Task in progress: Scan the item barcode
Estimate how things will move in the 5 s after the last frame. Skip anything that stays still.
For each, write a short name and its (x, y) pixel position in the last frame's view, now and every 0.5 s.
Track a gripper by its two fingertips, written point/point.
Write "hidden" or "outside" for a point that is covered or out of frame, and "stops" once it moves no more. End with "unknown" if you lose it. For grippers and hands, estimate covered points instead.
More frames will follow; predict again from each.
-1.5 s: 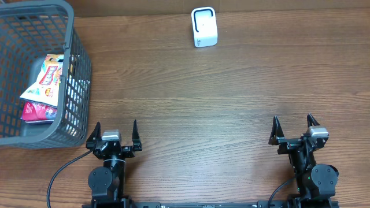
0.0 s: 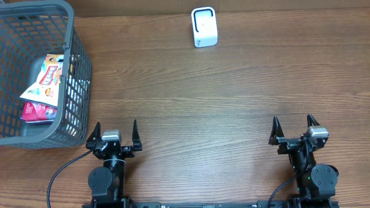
robot's left gripper: (101, 124)/(132, 122) (101, 124)/(132, 122) (101, 124)/(132, 122) (101, 124)/(132, 122) (101, 124)/(132, 122) (116, 115)/(147, 121) (120, 112)/(153, 128) (111, 100)/(148, 115) (116, 84)/(150, 100) (70, 65)/(112, 65) outside/(36, 46)

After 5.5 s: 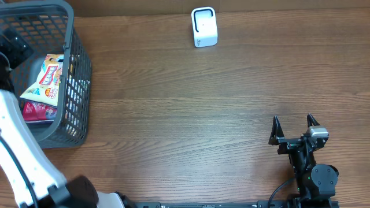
yellow snack bag: (46, 81) (46, 81) (46, 81) (46, 81) (48, 79) (48, 77) (33, 59) (48, 41) (140, 47) (182, 61) (190, 80)
robot's left gripper: outside/(16, 45) (14, 79)/(42, 62) (34, 89)/(61, 77) (41, 91)/(67, 81) (47, 89)/(63, 84) (57, 86)/(57, 86) (35, 67)/(35, 67) (19, 38)/(19, 37) (132, 44)/(132, 44) (191, 86)/(191, 86) (184, 91)/(208, 98)

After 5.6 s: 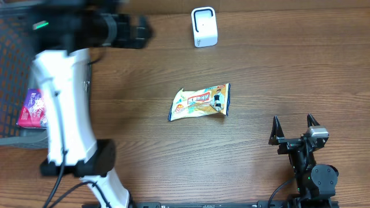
pink and purple pack: (38, 108) (38, 108) (38, 108) (38, 108) (38, 108) (38, 107) (21, 78) (49, 37) (143, 37) (195, 57) (205, 74)
robot's left gripper: (104, 34)/(137, 33) (4, 71)/(34, 50) (1, 106)/(23, 78) (22, 122)/(38, 96) (38, 133)/(51, 108) (43, 118)/(43, 117) (29, 101)/(29, 100) (19, 40)/(19, 40) (161, 53)/(162, 52) (185, 61)/(186, 61) (193, 76)/(204, 76)

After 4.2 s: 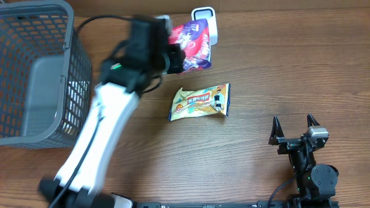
pink and purple pack: (188, 46) (199, 64) (205, 74) stops
robot's left gripper: (179, 55)/(179, 55) (188, 70)/(189, 69) (195, 77)/(206, 77) (152, 22)/(177, 24) (13, 49)/(41, 32) outside/(16, 68) (37, 122)/(55, 100) (57, 127)/(68, 108) (51, 120)/(61, 102) (43, 132)/(55, 110) (42, 134)/(52, 112)

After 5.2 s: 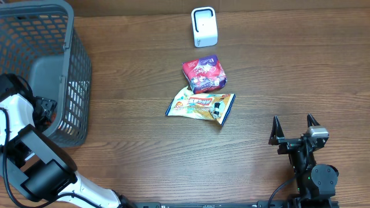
yellow snack bag: (201, 106) (201, 106) (201, 106) (201, 106) (201, 106) (201, 106) (209, 108) stops
small orange packet: (51, 118) (48, 113) (51, 102) (75, 62) (127, 64) (162, 89) (174, 100) (177, 103) stops
robot's left gripper: (42, 134)/(51, 113) (53, 124)/(54, 123) (26, 98)/(26, 97) (34, 44)/(35, 43) (135, 60)/(136, 60) (160, 89)/(163, 88) (168, 98)/(180, 97) (162, 73)/(185, 71) (85, 31)/(118, 19) outside/(19, 48) outside/(8, 78)

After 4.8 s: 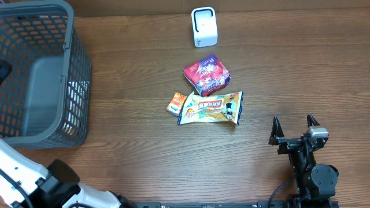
robot's left gripper: outside/(7, 70) (2, 115)/(20, 86) (8, 121)/(27, 93) (16, 126)/(35, 99) (27, 125)/(46, 99) (27, 124)/(47, 99) (29, 124)/(47, 100) (38, 129)/(56, 107) (51, 123)/(66, 105) (66, 121)/(83, 108) (72, 116)/(73, 116)

